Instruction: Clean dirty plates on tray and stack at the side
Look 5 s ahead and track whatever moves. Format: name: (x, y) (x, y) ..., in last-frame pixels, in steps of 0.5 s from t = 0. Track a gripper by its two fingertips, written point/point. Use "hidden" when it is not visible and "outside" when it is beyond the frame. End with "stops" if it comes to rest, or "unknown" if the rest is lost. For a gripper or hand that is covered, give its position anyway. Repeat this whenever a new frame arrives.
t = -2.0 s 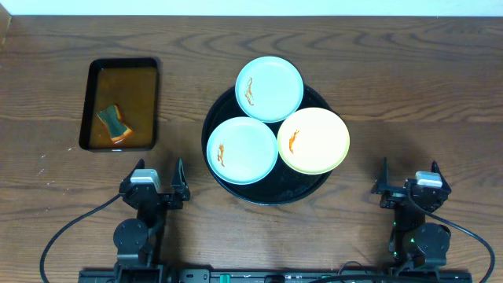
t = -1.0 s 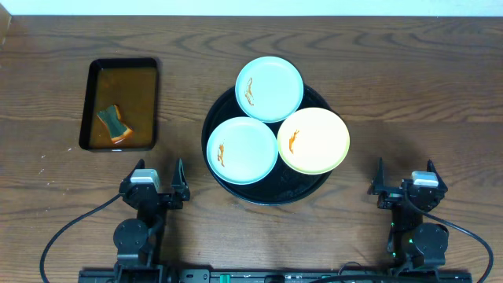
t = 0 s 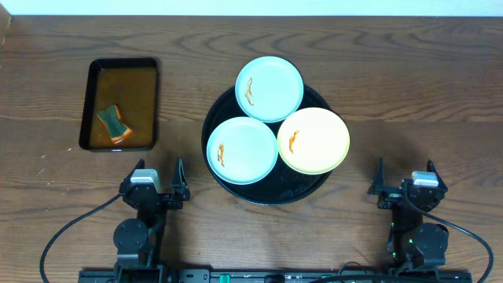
green and orange sponge: (115, 123) (115, 123) (115, 123) (115, 123) (115, 123) (115, 123) (115, 123) (115, 123) (115, 123) (115, 125) (107, 113)
robot's left gripper: (145, 161)/(180, 161) (145, 161)/(180, 161) (170, 159)/(199, 165) (176, 154)/(206, 173) (161, 140)/(197, 147) (129, 114)/(176, 109) (79, 98)/(116, 74) (99, 123)/(125, 104) (100, 125)/(119, 112) (107, 135)/(125, 124) (111, 128)/(116, 124)

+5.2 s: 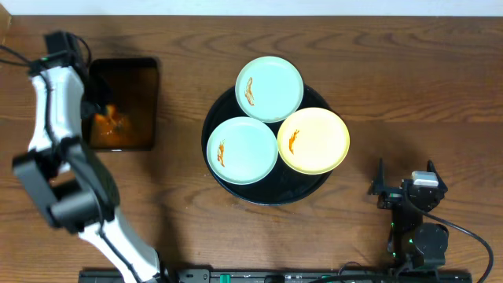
green and orange sponge: (101, 105) (94, 73) (100, 69) (94, 57) (118, 102) (89, 60) (86, 54) (64, 19) (80, 29) (88, 50) (107, 78)
robot's left gripper: (98, 105)/(99, 104) (79, 59)/(80, 58) (111, 95)/(112, 94) (70, 27)/(72, 26) (116, 106)/(118, 105) (64, 42)/(66, 41) (95, 70)/(96, 70) (50, 18)/(51, 17) (109, 86)/(110, 85) (75, 43)/(77, 42) (77, 45)/(79, 44)

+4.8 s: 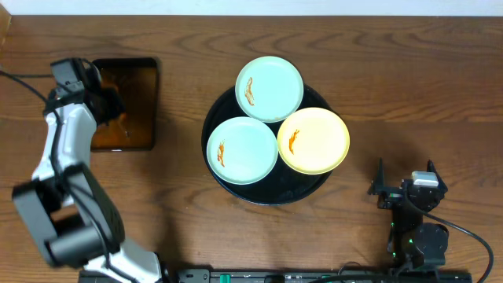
green and orange sponge: (112, 102) (100, 42) (216, 124) (242, 153) (240, 158) stops
robot's left gripper: (110, 103)/(111, 102) (109, 55)/(111, 54) (232, 134)/(233, 134) (243, 157)/(246, 157) (238, 150)/(259, 147) (175, 123)/(207, 115) (157, 139)/(190, 128) (157, 142)/(190, 131) (155, 143)/(192, 131) (154, 145)/(192, 133) (153, 148)/(191, 136)
robot's right gripper: (381, 158)/(427, 161) (381, 158)/(427, 161) (381, 158)/(427, 161) (381, 158)/(427, 161) (381, 158)/(427, 161) (381, 158)/(427, 161) (378, 151)/(427, 149) (370, 186)/(411, 153) (335, 118)/(362, 82) (291, 91)/(308, 91) (251, 119)/(282, 110)

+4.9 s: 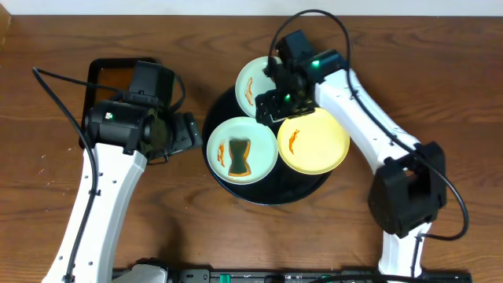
green and orange sponge: (240, 158) (240, 158) (240, 157) (240, 157) (234, 147) (235, 150) (235, 153) (235, 156) (235, 156) (237, 156) (241, 155)
robot's left gripper: (153, 148)/(191, 136) (153, 148)/(191, 136) (153, 148)/(192, 136) (162, 142)/(192, 132) (198, 136)/(225, 132) (204, 136)/(230, 136) (212, 139)/(236, 141) (227, 150)/(246, 151) (228, 158)/(243, 158) (236, 157)/(237, 157) (242, 155)/(244, 155)
robot's right gripper: (257, 119)/(285, 112) (263, 125)/(275, 121) (267, 131)/(274, 129) (269, 131)/(271, 130) (270, 130)/(270, 130) (270, 133)/(270, 133) (269, 134)/(269, 134) stops

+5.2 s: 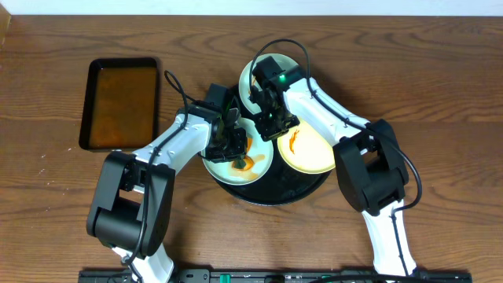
green and orange sponge: (242, 155) (241, 155) (243, 150) (243, 150) (246, 149) (239, 147) (224, 145) (223, 146) (225, 147) (217, 145) (216, 147)
robot's left gripper: (241, 156)/(243, 156) (240, 156)/(242, 155) (242, 151)/(244, 150) (242, 151)/(244, 150) (247, 150)/(248, 150) (244, 149)/(245, 149) (218, 143)/(219, 143) (222, 134)/(223, 134) (233, 145)/(235, 145) (210, 151)/(211, 151) (221, 135)/(223, 134)

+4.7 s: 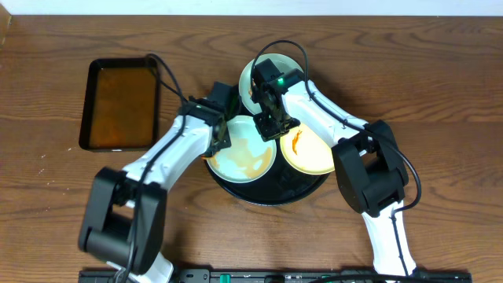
green and orange sponge: (211, 144) (219, 149) (223, 152) (213, 144) (237, 139) (228, 138) (204, 133) (188, 130) (187, 132) (169, 132) (162, 133)
light green plate: (240, 149) (240, 149) (240, 149) (238, 149) (238, 149) (238, 149) (238, 149) (239, 145) (242, 138) (252, 121) (244, 113)
robot's left gripper: (205, 143)/(206, 143) (232, 149)/(234, 149) (210, 156)/(212, 156) (198, 142)/(199, 142) (236, 136)/(238, 135) (226, 138)/(228, 138) (200, 139)/(202, 138) (183, 116)/(184, 116) (182, 121)/(184, 121) (168, 126)/(170, 125) (156, 130)/(158, 129)
robot's right gripper: (270, 136)/(270, 136) (270, 136)/(270, 136) (270, 136)/(270, 136) (269, 136)/(269, 136) (268, 137)/(268, 137) (268, 137)/(268, 137) (268, 136)/(268, 136) (267, 137)/(267, 137) (274, 126)/(274, 126) (277, 97)/(277, 97) (264, 92)/(264, 92)

